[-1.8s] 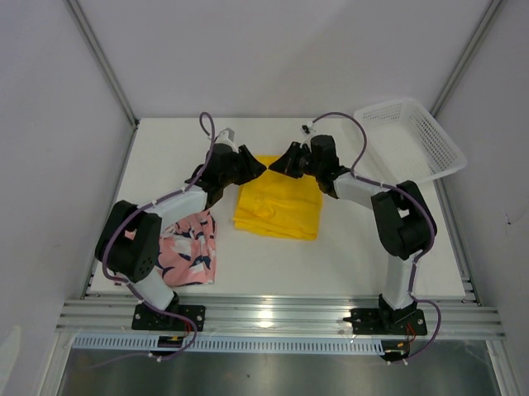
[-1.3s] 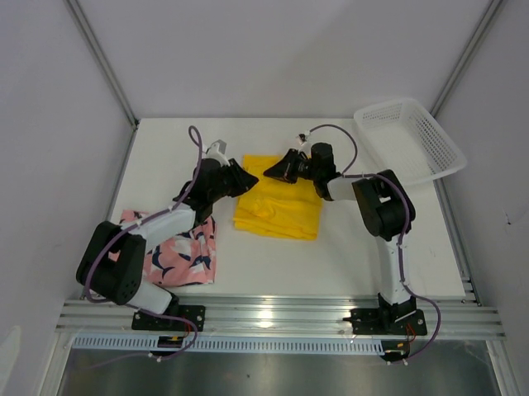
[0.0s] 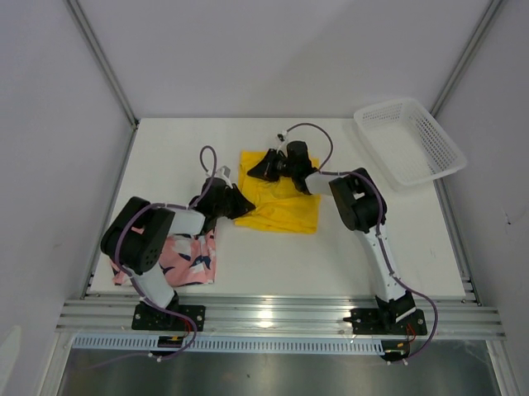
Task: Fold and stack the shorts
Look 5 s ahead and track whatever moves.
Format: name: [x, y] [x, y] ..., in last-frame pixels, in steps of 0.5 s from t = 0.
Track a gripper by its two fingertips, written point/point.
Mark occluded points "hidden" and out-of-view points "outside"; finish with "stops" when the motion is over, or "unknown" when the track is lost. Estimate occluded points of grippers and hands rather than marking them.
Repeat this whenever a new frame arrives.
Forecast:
yellow shorts: [279, 192] [277, 192] [277, 192] [277, 192] [277, 192] [280, 192] [282, 191] [309, 229] [299, 242] [292, 245] [295, 246]
robot's left gripper: [253, 207]/[254, 207] [245, 203]/[256, 199] [253, 224]/[275, 220] [257, 234]/[279, 226] [269, 227]/[287, 215] [271, 222]/[277, 218] [280, 220]/[280, 220] [286, 262]/[286, 262] [251, 241]/[251, 241] [247, 238]/[266, 242] [243, 238]/[263, 241]
robot's right gripper: [249, 173]/[250, 173] [275, 144]/[289, 147] [303, 170]/[322, 176] [306, 177]/[323, 186] [305, 186]/[314, 191] [305, 196]/[310, 199] [313, 194]/[322, 199] [322, 198]/[336, 203] [317, 204]/[340, 209] [321, 224]/[342, 232] [321, 236]/[342, 244]

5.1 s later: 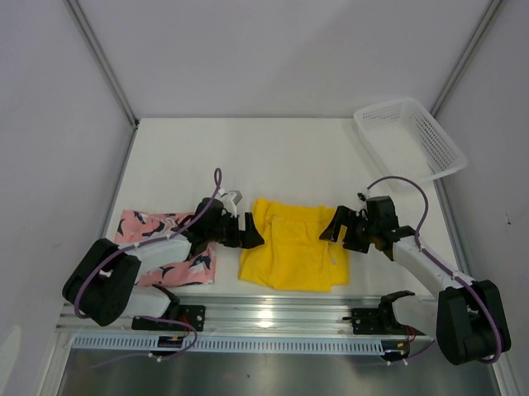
yellow shorts: [295, 246] [295, 246] [295, 246] [295, 246] [295, 246] [293, 244] [278, 228] [219, 214] [177, 225] [162, 240] [156, 253]
robot's left gripper: [243, 238]/[263, 241] [251, 236]/[268, 239] [252, 236]/[269, 239] [254, 238]/[270, 241] [256, 241]/[268, 242] [265, 243]/[265, 243] [252, 221]/[252, 221] [191, 200]/[191, 200] [132, 223]/[132, 223] [121, 236]/[121, 236] [106, 248]/[128, 226]
robot's right gripper: [321, 237]/[341, 245] [329, 239]/[352, 246] [329, 242]/[350, 251] [324, 242]/[342, 250] [324, 249]/[334, 253] [327, 251]/[327, 251] [312, 225]/[312, 225] [254, 204]/[254, 204] [205, 227]/[205, 227] [193, 243]/[193, 243] [183, 258]/[202, 251]

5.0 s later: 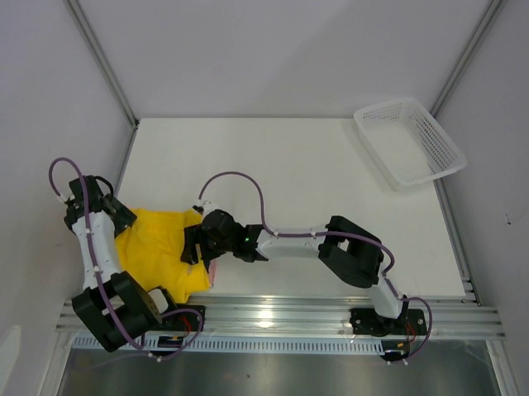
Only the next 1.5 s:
robot's left gripper: [106, 248]/[128, 227] [126, 207]/[152, 188] [170, 199]/[194, 187] [186, 221]/[208, 215]
robot's right gripper: [183, 258]/[201, 252] [211, 200]/[233, 197] [313, 177]/[336, 180] [328, 214]/[352, 214]

